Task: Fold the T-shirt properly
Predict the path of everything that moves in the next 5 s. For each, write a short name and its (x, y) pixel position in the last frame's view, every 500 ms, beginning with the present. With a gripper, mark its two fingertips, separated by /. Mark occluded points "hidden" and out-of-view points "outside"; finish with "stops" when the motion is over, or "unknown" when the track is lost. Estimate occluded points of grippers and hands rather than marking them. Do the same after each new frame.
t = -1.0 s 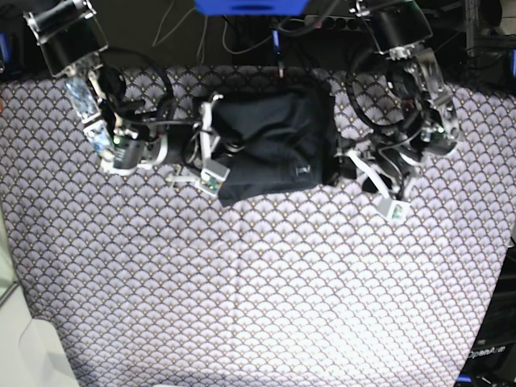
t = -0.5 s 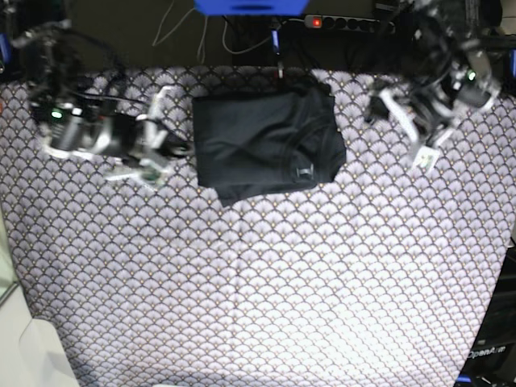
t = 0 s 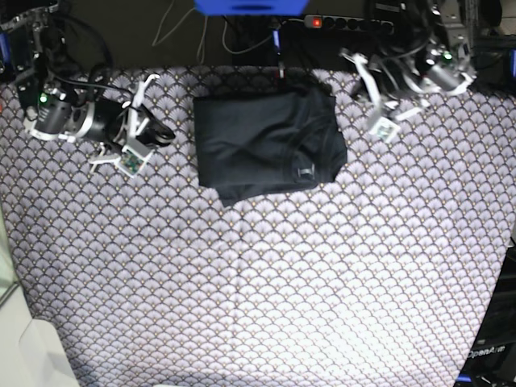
black T-shirt: (267, 143) (267, 144) (267, 147) (267, 155) (267, 158) (264, 159) (257, 161) (254, 161) stops
robot's left gripper: (351, 95)/(351, 95) (309, 103)/(309, 103) (322, 126)/(322, 126) (313, 200)/(313, 200) (377, 142)/(377, 142) (338, 142)/(338, 142) (315, 186)/(315, 186) (288, 206)/(288, 206) (338, 197)/(338, 197) (386, 109)/(386, 109) (339, 38)/(339, 38)
robot's right gripper: (173, 137)/(170, 140) (173, 137)/(170, 140) (172, 136)/(169, 140) (173, 127)/(170, 130) (159, 155)/(157, 159) (185, 177)/(183, 180) (205, 131)/(203, 135) (221, 108)/(218, 112) (166, 128)/(163, 131) (81, 104)/(78, 106) (68, 47)/(64, 49)

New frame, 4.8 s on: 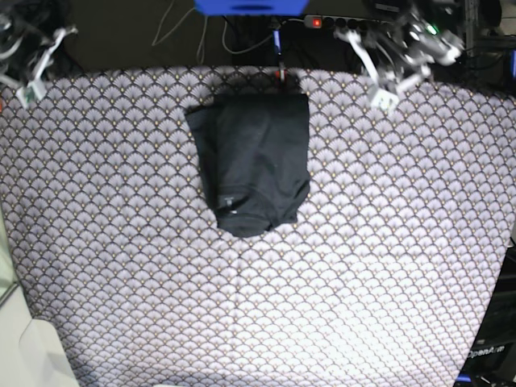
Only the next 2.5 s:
robot's left gripper: (355, 67)/(355, 67) (328, 5)/(328, 5) outside (346, 27)/(345, 27) (343, 10)/(343, 10) unknown
robot's right gripper: (60, 73)/(56, 75) (94, 19)/(91, 20) (126, 11)/(124, 11) (153, 6)/(150, 6) (155, 6)/(152, 6) unknown

